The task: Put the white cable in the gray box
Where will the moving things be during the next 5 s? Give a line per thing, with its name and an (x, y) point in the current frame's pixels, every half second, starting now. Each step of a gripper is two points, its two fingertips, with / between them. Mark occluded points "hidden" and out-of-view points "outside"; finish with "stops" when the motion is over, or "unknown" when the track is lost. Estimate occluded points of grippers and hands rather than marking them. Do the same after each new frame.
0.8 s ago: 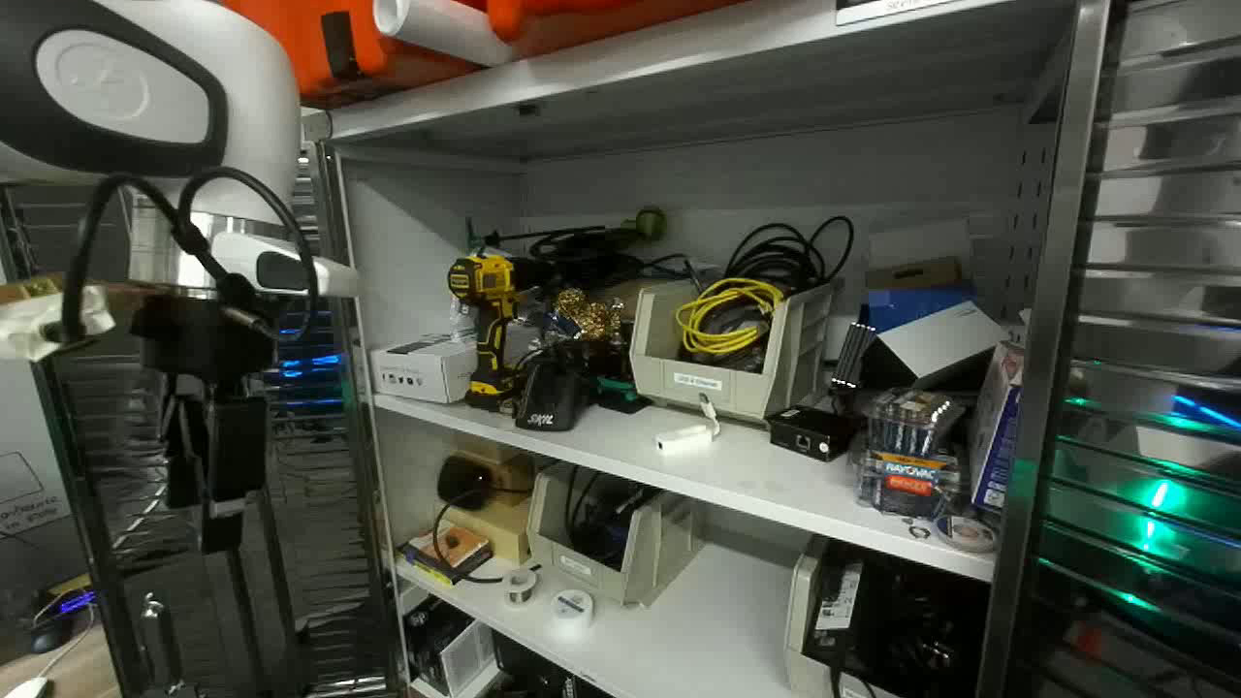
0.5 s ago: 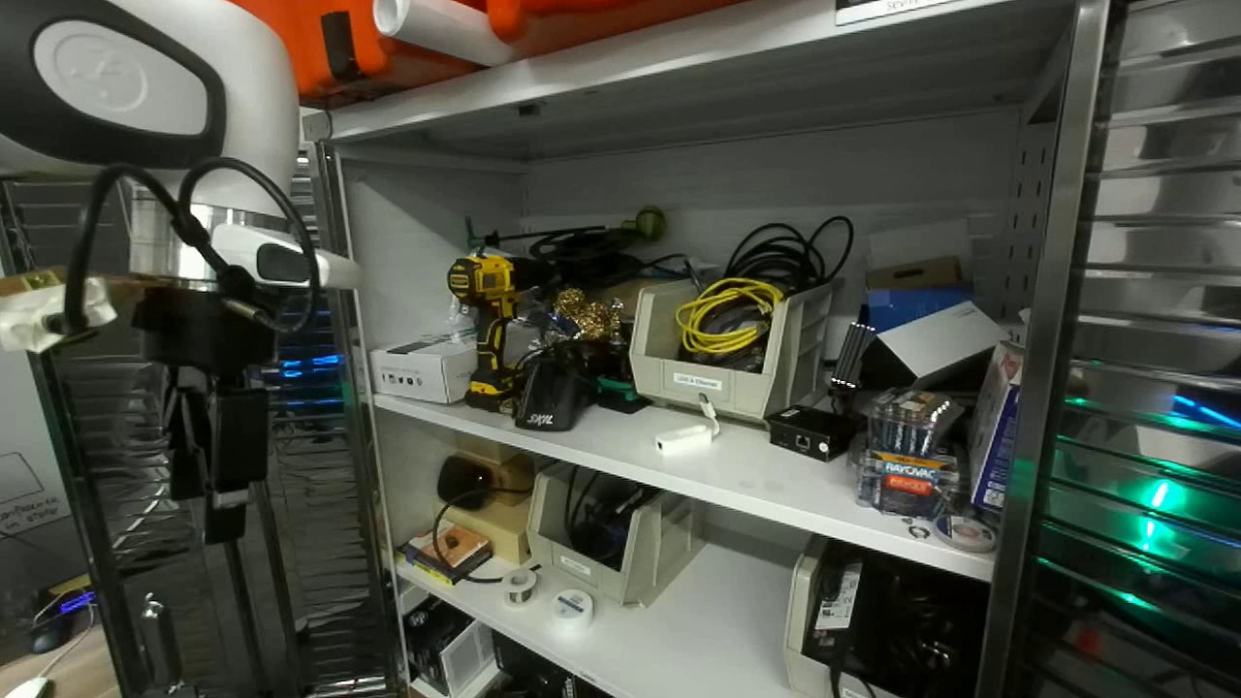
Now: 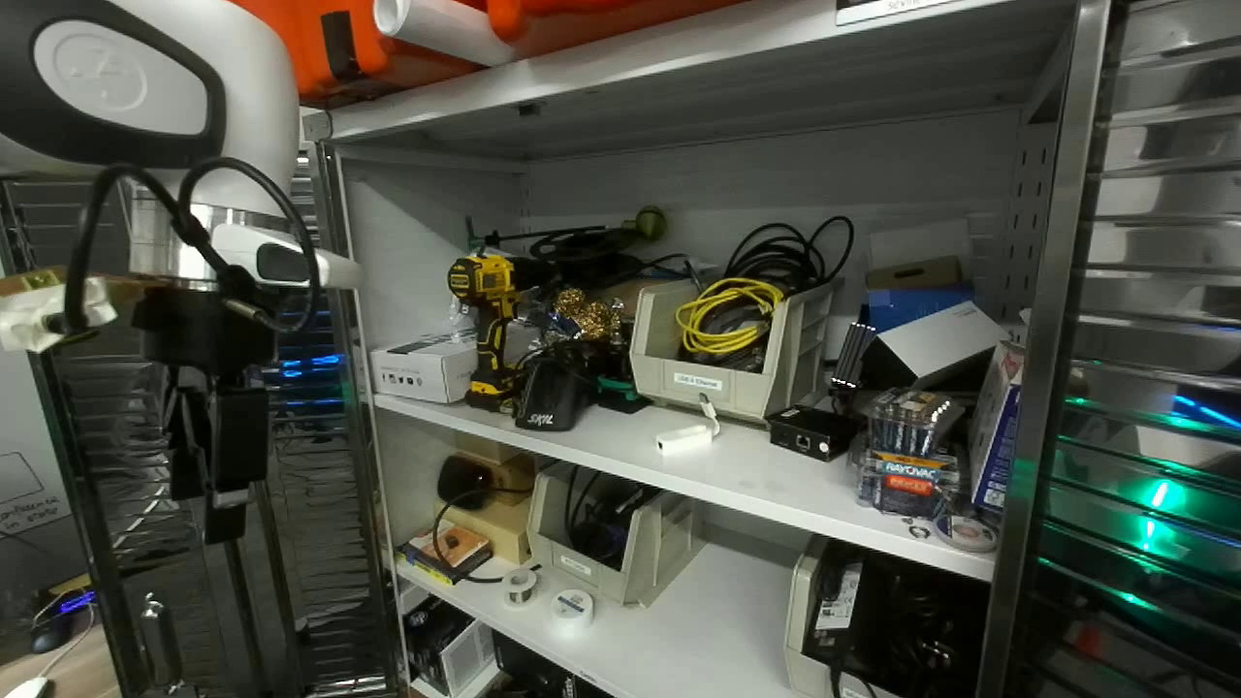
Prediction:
gripper: (229, 533)/(194, 495) (233, 536)/(198, 499) (315, 538)/(278, 500) (450, 507)/(412, 472) (547, 458)/(505, 431) (605, 424)/(562, 402) (652, 430)/(610, 408) (687, 435)/(644, 413) (688, 455)/(646, 434) (667, 452)/(647, 442) (643, 453)/(628, 446)

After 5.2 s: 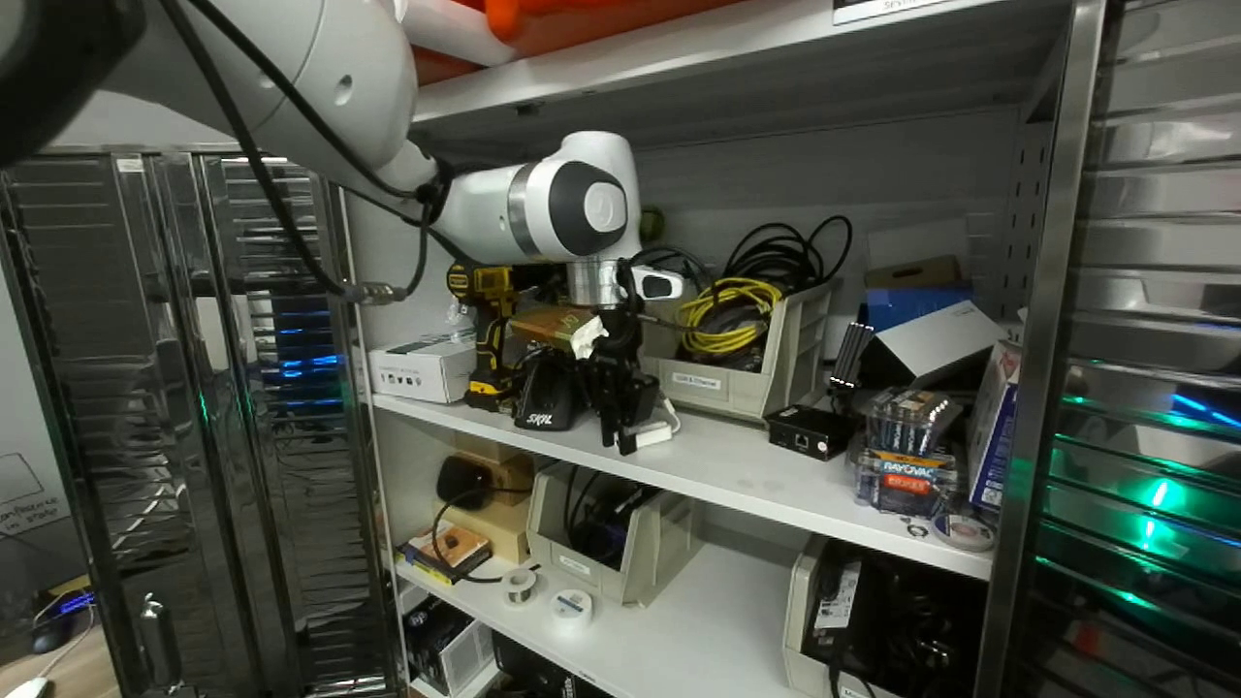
white adapter cable: (652, 430) (636, 422) (659, 419) (681, 354) (702, 289) (724, 307) (720, 315) (715, 322) stops
gripper: (629, 452)/(614, 445) (610, 448)/(598, 439) (637, 448)/(627, 433) (674, 357)/(666, 342) (686, 316)/(678, 303) (707, 333)/(701, 319) (702, 320)/(688, 293) (679, 320)/(656, 284) (633, 387)/(612, 348) (499, 421)/(483, 378) (370, 436)/(362, 390)

